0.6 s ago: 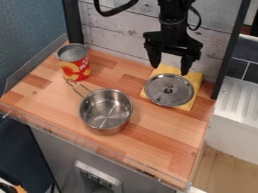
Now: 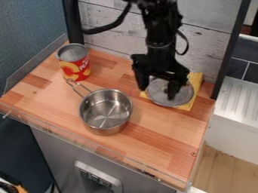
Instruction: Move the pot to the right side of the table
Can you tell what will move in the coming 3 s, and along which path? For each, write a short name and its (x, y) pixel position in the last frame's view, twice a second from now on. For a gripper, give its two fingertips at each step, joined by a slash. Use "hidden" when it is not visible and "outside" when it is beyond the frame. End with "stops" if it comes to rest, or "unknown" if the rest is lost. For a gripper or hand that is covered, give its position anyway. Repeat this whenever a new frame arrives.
silver pot: (105, 111) (105, 111) (106, 111) (117, 118) (129, 126) (141, 133) (146, 135)
black robot gripper: (143, 90)/(171, 99) (133, 106)/(154, 114) (123, 121)/(137, 129) (136, 130)/(148, 138) (149, 138)/(159, 146) (163, 147)/(170, 154) (166, 150)/(173, 156)

